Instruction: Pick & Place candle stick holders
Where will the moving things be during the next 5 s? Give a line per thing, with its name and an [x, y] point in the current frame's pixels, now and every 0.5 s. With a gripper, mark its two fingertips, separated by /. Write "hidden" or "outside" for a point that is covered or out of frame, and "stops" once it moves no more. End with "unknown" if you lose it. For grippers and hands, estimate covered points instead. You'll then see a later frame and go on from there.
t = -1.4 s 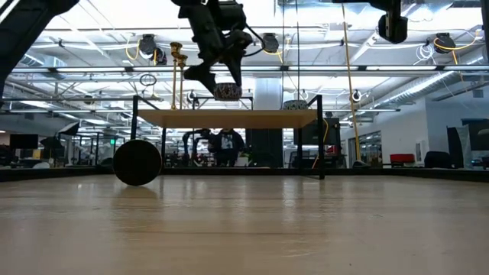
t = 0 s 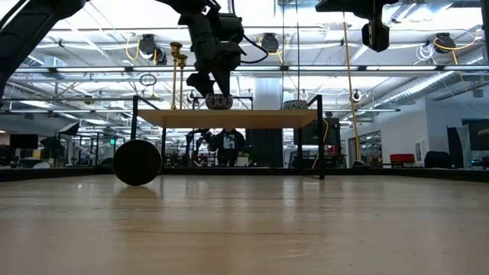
robot's left gripper: [215, 105]/[227, 96] [215, 106]/[228, 96] [215, 106]/[228, 96] [213, 106]/[227, 99] [225, 75]/[240, 62] outside outside outside [85, 21]/[108, 2] [88, 27]/[115, 5] [95, 24]/[118, 3]
robot's right gripper: [319, 12]/[319, 12] [319, 12]/[319, 12] [319, 12]/[319, 12] [319, 12]/[319, 12] [317, 7]/[317, 8] [295, 3]/[297, 25] [259, 22]/[260, 45] [242, 77]/[245, 81] [238, 88]/[245, 90] [230, 77]/[242, 87] [218, 88]/[232, 96]

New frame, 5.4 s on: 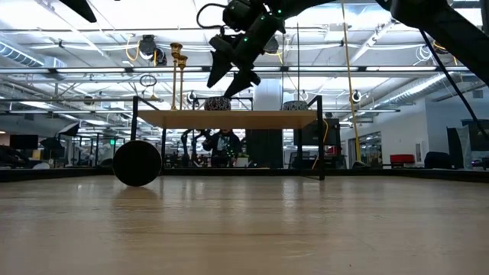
dark patterned bowl-shaped candle holder: [218, 105] [218, 105] [218, 105] [218, 105] [218, 105] [222, 105] [228, 105] [235, 105] [249, 104] [257, 103] [265, 97]
robot's right gripper: [213, 87]/[228, 97] [210, 85]/[225, 95] [213, 99]/[228, 107] [210, 97]/[225, 104] [212, 107]/[227, 113] [213, 109]/[227, 114] [218, 112]/[231, 116] [234, 113]/[247, 117] [250, 110]/[262, 112] [254, 111]/[267, 113] [259, 97]/[273, 100]

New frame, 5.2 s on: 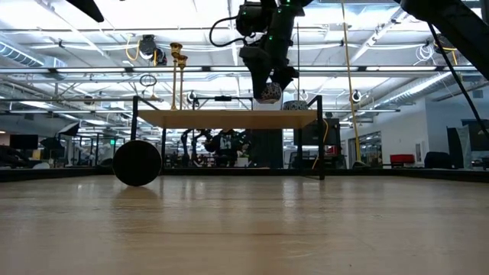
dark patterned bowl-shaped candle holder: [268, 93] [270, 93] [274, 101] [271, 104] stops
robot's left gripper: [103, 23]/[123, 3] [103, 23]/[123, 3] [103, 23]/[123, 3] [103, 23]/[123, 2] [103, 23]/[123, 2] [105, 24]/[126, 4] [110, 29]/[130, 10] [108, 29]/[128, 10] stops
robot's right gripper: [262, 97]/[275, 100] [264, 98]/[277, 100] [269, 108]/[281, 109] [265, 110]/[277, 112] [264, 106]/[278, 107] [250, 80]/[264, 85] [251, 84]/[251, 85] [252, 89]/[252, 89] [256, 91]/[256, 91] [252, 96]/[252, 96] [255, 104]/[255, 104]

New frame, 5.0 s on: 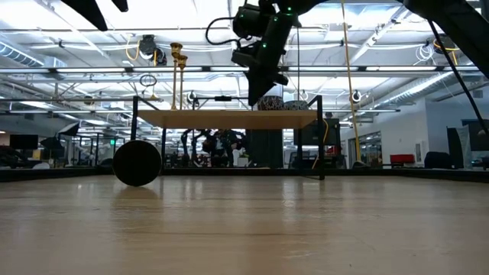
dark patterned bowl-shaped candle holder: [270, 104] [275, 104] [280, 103] [283, 103] [284, 103] [287, 103] [290, 102] [292, 102] [294, 102] stops
robot's left gripper: [107, 32]/[126, 13] [109, 32]/[128, 13] [110, 32]/[129, 13] [110, 32]/[129, 13] [111, 32]/[130, 13] [115, 31]/[135, 12] stops
robot's right gripper: [255, 104]/[255, 104] [260, 105]/[260, 105] [265, 106]/[265, 106] [266, 106]/[266, 106] [267, 103]/[267, 103] [272, 101]/[272, 101] [276, 101]/[276, 101] [278, 101]/[278, 101] [276, 101]/[276, 101] [282, 101]/[282, 101] [283, 101]/[283, 101]

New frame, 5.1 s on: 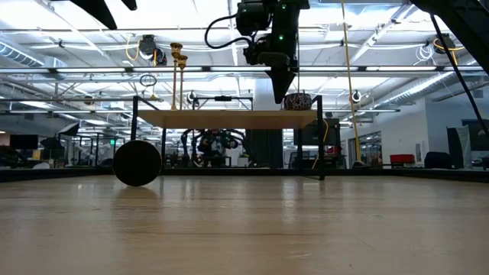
robot's right gripper: [283, 101]/[283, 101] [285, 100]/[285, 100] [285, 100]/[285, 100] [285, 99]/[285, 99] [286, 99]/[286, 99] [286, 99]/[286, 99] [286, 99]/[286, 99] [289, 99]/[289, 99] [291, 99]/[291, 99] [284, 98]/[284, 98] [267, 85]/[267, 85]

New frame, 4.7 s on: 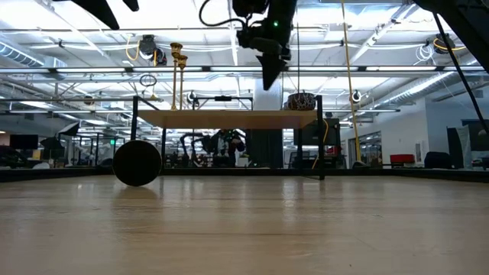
robot's right gripper: [270, 87]/[270, 87] [269, 91]/[269, 91] [269, 91]/[269, 91] [269, 101]/[269, 101] [276, 103]/[276, 103] [280, 105]/[280, 105] [276, 104]/[276, 104] [299, 81]/[299, 81] [309, 71]/[309, 71] [316, 47]/[316, 47] [355, 63]/[355, 63]

